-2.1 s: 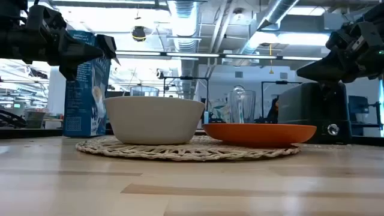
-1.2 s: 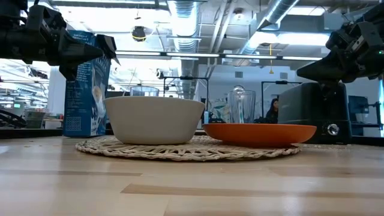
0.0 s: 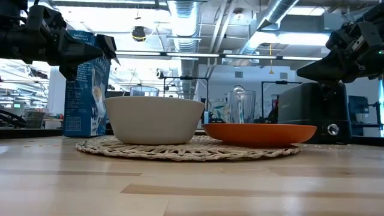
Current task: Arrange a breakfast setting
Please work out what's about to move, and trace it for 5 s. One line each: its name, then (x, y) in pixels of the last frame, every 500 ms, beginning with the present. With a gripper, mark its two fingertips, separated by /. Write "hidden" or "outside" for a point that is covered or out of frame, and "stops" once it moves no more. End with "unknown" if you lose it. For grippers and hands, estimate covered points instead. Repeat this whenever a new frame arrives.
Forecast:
blue Frosted Flakes cereal box: (88, 84) (88, 84) (88, 84) (88, 84) (88, 84) (88, 84) (88, 84) (89, 84) (89, 84) (91, 84) (95, 75)
robot's left gripper: (103, 54)/(103, 54) (101, 44)/(101, 44) (107, 35)/(107, 35) outside (109, 7)/(112, 2) (89, 21)/(99, 17) (90, 42)/(99, 42) (89, 49)/(97, 49) (86, 59)/(90, 60) (88, 62)/(88, 63) (90, 57)/(90, 57)

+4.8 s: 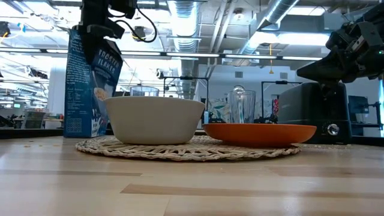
blue Frosted Flakes cereal box: (92, 84) (100, 64) (107, 38) (127, 26) (150, 13) (163, 4) (170, 0) (174, 0) (177, 0) (187, 0) (196, 0)
robot's left gripper: (88, 62)/(88, 62) (94, 44)/(94, 44) (100, 24)/(100, 24) (117, 13)/(117, 13) outside outside outside outside outside outside outside
robot's right gripper: (296, 76)/(296, 78) (296, 77)/(296, 78) (296, 76)/(296, 78) (296, 76)/(296, 78) (295, 68)/(294, 70) (292, 54)/(291, 56) (292, 46)/(287, 62) (287, 34)/(281, 56) (287, 29)/(280, 53) (286, 19)/(277, 43) (281, 8)/(267, 34)

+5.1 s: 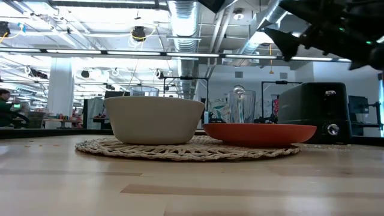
blue Frosted Flakes cereal box: (198, 0) hidden (203, 0) (199, 0) (197, 0) (196, 0) (194, 1) (193, 1) (192, 2) (208, 6) (220, 12)
robot's right gripper: (277, 3)/(261, 30) outside/(238, 20) outside/(228, 4) outside/(227, 1) outside/(223, 8) outside/(223, 1) outside/(223, 6) outside/(227, 16) (248, 1)/(237, 18) outside/(254, 17) (283, 4)/(268, 25)

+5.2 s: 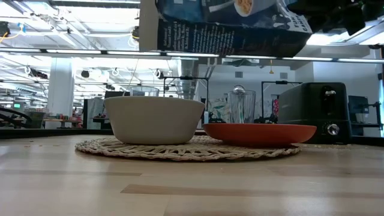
blue Frosted Flakes cereal box: (224, 14) (224, 23) (224, 31) (221, 35) (216, 35) (214, 36) (211, 33) (210, 30) (207, 32) stops
robot's left gripper: outside outside (122, 5)/outside (120, 7)/outside (120, 7)/outside (118, 10)/(120, 3) (118, 10)/(120, 3) (111, 8)/(112, 1) (105, 7)/outside stops
robot's right gripper: (286, 7)/(270, 27) (286, 17)/(272, 35) (289, 21)/(274, 40) (289, 22)/(274, 41) (280, 15)/(266, 35) (279, 11)/(266, 30) (276, 8)/(263, 28) (274, 5)/(261, 24) (269, 12)/(257, 31) stops

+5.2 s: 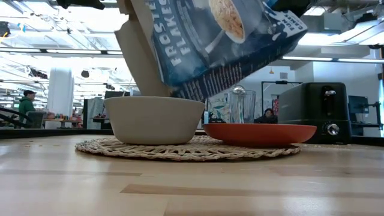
blue Frosted Flakes cereal box: (206, 32) (212, 32) (219, 32) (229, 31) (234, 28) (237, 21) (240, 5) hidden hidden hidden hidden
robot's left gripper: (104, 9)/(105, 1) (104, 9)/(105, 1) (105, 8)/(107, 0) (107, 5)/outside (114, 6)/outside (119, 6)/outside (122, 0)/outside outside outside outside outside
robot's right gripper: (271, 6)/(258, 25) (273, 9)/(260, 28) (287, 7)/(272, 28) (295, 15)/(280, 35) (299, 20)/(283, 40) (300, 21)/(283, 41) (302, 7)/(285, 26) outside outside outside outside

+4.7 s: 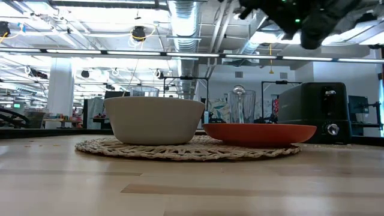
blue Frosted Flakes cereal box: hidden hidden hidden hidden hidden hidden (188, 0) (167, 0) (136, 0) (116, 5) (110, 27)
robot's left gripper: outside outside outside outside outside outside outside outside outside (97, 14)/(108, 13) (85, 38)/(97, 38)
robot's right gripper: outside outside outside outside outside outside outside outside outside outside (208, 43)/(195, 56)

